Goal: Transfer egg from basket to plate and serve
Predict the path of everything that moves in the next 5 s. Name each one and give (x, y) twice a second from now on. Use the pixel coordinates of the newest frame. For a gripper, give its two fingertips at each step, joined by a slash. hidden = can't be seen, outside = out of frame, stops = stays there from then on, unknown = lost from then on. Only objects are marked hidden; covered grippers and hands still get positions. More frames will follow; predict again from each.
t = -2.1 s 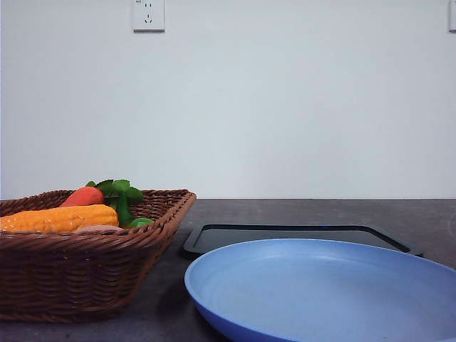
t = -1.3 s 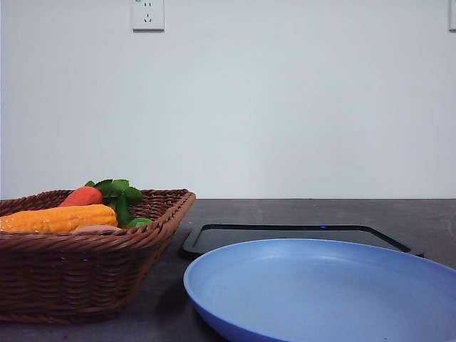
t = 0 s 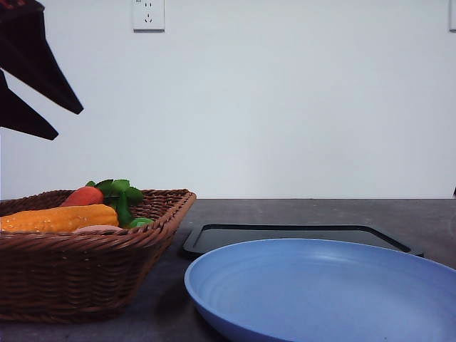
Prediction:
brown egg: (98, 245) (98, 245) (98, 245) (98, 245) hidden hidden hidden (149, 127) (235, 99) (270, 151) (282, 165)
blue plate: (332, 296) (332, 296) (349, 282) (367, 268) (365, 210) (363, 189) (361, 198) (349, 205) (318, 186) (311, 178) (310, 188)
robot's left gripper: (65, 132)/(82, 114) (69, 130)/(86, 112) (69, 131)/(88, 111) (96, 129)/(119, 109) (103, 215)/(119, 217) (97, 258)/(112, 264) (101, 260)/(106, 262) (158, 134)/(165, 131) (262, 104)/(272, 98) (272, 162)/(296, 160) (266, 137)/(294, 131)
robot's right gripper: (450, 193)/outside (409, 266)/(428, 278) (414, 284)/(414, 284) outside outside outside (454, 155)/(454, 155) (449, 194)/(449, 194) (386, 169)/(386, 169) (388, 169)/(388, 169) (390, 191)/(390, 191)

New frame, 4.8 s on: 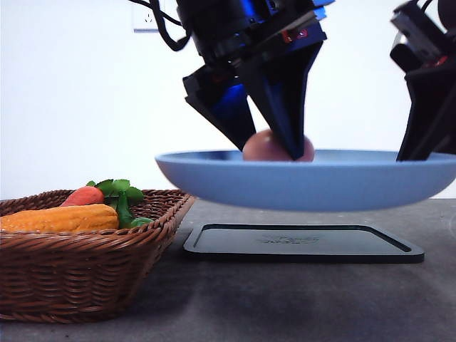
brown egg: (278, 151) (290, 193) (279, 219) (268, 223) (262, 224) stops
blue plate: (311, 180) (309, 204) (295, 224) (290, 228) stops
robot's left gripper: (271, 162)/(299, 159) (238, 31)/(264, 11) outside outside outside outside (107, 22)/(107, 22) (45, 52)/(45, 52) outside outside outside
robot's right gripper: (387, 172)/(387, 172) (392, 215)/(392, 215) (348, 214)/(348, 214) (343, 228)/(351, 234) (346, 218)/(366, 233) (388, 166)/(395, 172) (375, 111)/(375, 111) (391, 101)/(391, 101) (405, 109)/(405, 109) stops

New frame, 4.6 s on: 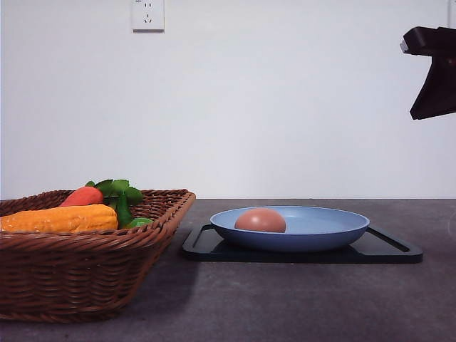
robot's right gripper: (405, 109)/(405, 109) (405, 109)/(405, 109) (405, 109)/(405, 109) (405, 109)/(405, 109) (405, 109)/(405, 109) outside outside outside outside stops

